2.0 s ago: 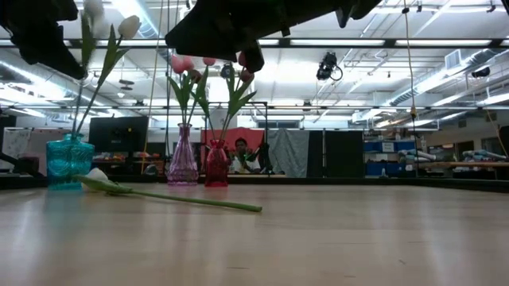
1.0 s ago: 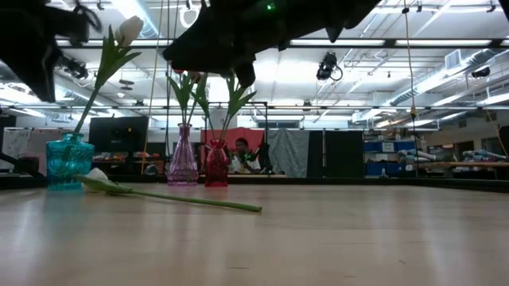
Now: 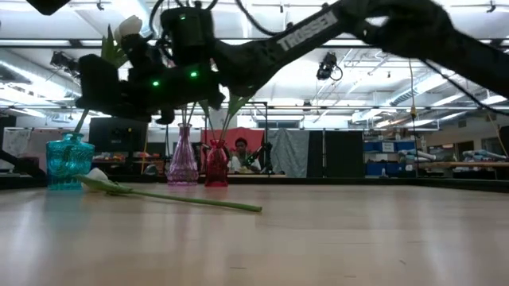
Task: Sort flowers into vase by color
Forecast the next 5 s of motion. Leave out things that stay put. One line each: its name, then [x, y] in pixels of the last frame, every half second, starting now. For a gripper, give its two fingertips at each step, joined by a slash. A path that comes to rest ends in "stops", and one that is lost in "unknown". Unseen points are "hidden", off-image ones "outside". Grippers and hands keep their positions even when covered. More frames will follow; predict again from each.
robot's left gripper: outside outside [38, 84]/[17, 69] [61, 142]/[65, 137] [65, 152]/[73, 152] [65, 138]/[67, 138] [63, 120]/[81, 125] [45, 124]/[80, 141] [39, 134]/[72, 152] [45, 138]/[77, 154] [63, 144]/[91, 156]
robot's right gripper: [79, 101]/[104, 109] [77, 133]/[108, 138] [140, 107]/[156, 108] outside outside outside outside outside stops

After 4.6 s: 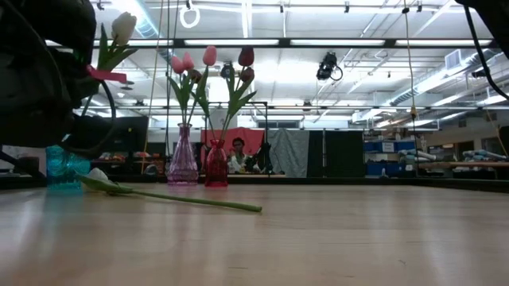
teal glass vase: [68, 163] [76, 163] [84, 163] [87, 163] [87, 163] [87, 163] [87, 163] [87, 163] [87, 163] [89, 163] [99, 163]
white tulip: [93, 91] [101, 94] [110, 97] [112, 98] [113, 98] [113, 98] [113, 98] [113, 98] [113, 98] [114, 98] [122, 98]
white tulip: [95, 92] [103, 96] [112, 99] [114, 100] [115, 100] [115, 100] [115, 100] [115, 100] [115, 100] [117, 100] [124, 100]
robot's left gripper: [50, 139]/[82, 154] [66, 145]/[94, 156] [81, 148]/[108, 156] [69, 125]/[95, 140] [63, 127]/[87, 145] [64, 127]/[87, 146] [59, 128]/[82, 148] [43, 124]/[84, 153] [70, 130]/[108, 153] [69, 142]/[107, 163] [91, 147]/[122, 169]

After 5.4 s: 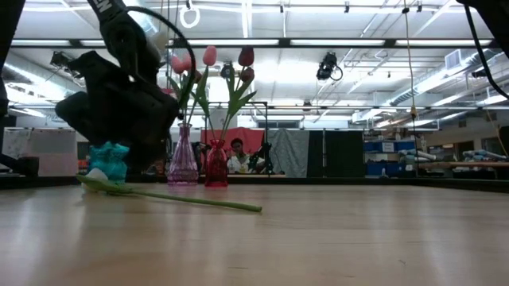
teal glass vase: [109, 163] [147, 164] [170, 164] [193, 164] [211, 164] stops
white tulip: [130, 97] [167, 95] [187, 93] [207, 91] [223, 89] stops
white tulip: [133, 99] [169, 97] [190, 97] [211, 97] [228, 98] stops
robot's left gripper: [100, 149]/[130, 170] [139, 149]/[169, 165] [193, 147]/[224, 154] [211, 144]/[241, 149] [201, 113]/[225, 122] [188, 91]/[206, 91] [159, 75]/[142, 53] [76, 1]/outside outside [93, 73]/[58, 57] [125, 150]/[103, 148]
robot's right gripper: outside outside outside outside outside outside outside outside/[215, 33] [227, 78]/[246, 100] [218, 86]/[237, 108] [208, 81]/[228, 100]

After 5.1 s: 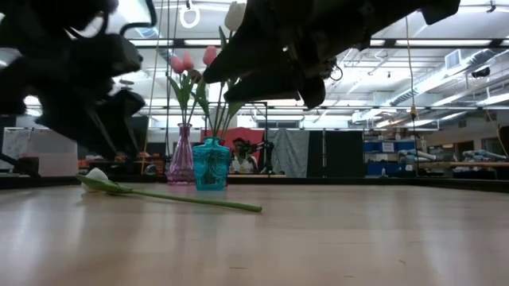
white tulip: [161, 193] [154, 183] [147, 173] [140, 163] [147, 151] [154, 140] [159, 131] hidden hidden hidden hidden
robot's left gripper: [135, 156]/[113, 158] [147, 186]/[124, 198] [128, 200]/[126, 201] [134, 165]/[134, 165] [151, 127]/[151, 127] [151, 126]/[151, 126] [156, 95]/[137, 86] [188, 29]/[177, 5] outside outside outside
robot's right gripper: [208, 79]/[227, 99] [206, 74]/[225, 93] [198, 52]/[217, 75] [200, 56]/[220, 80] [222, 107]/[240, 115] [233, 116]/[234, 116] [237, 112]/[238, 112] [234, 13]/[235, 14] outside outside outside

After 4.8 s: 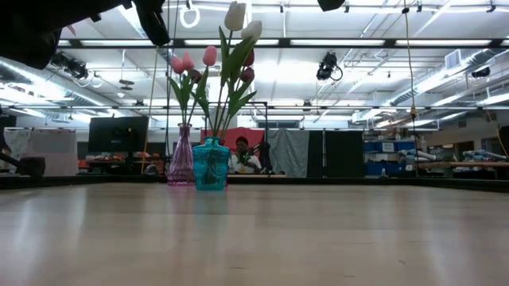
white tulip: hidden hidden [167, 13] [173, 28] [179, 43] [196, 79] [200, 89] stops
robot's left gripper: outside outside [182, 23]/[182, 22] [179, 20]/[179, 19] [188, 32]/[189, 31] [208, 72]/[209, 72] [203, 90]/[206, 81] [170, 76]/[164, 62] [163, 74]/[155, 59] [159, 64]/[151, 51] [142, 47]/[129, 31]
robot's right gripper: outside outside outside outside/[269, 2] outside/[261, 5] outside/[260, 5] outside [284, 1]/[292, 27] [333, 45]/[332, 66] [369, 52]/[365, 71] [387, 51]/[378, 71]

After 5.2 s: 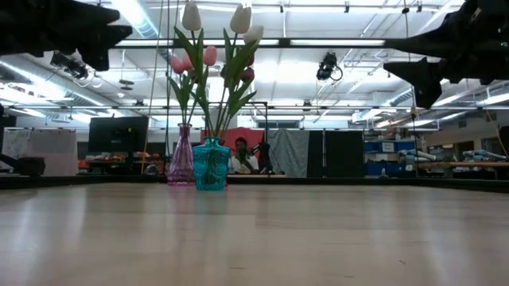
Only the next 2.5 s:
robot's left gripper: [131, 31]/[119, 17] [118, 30]/[104, 18] stops

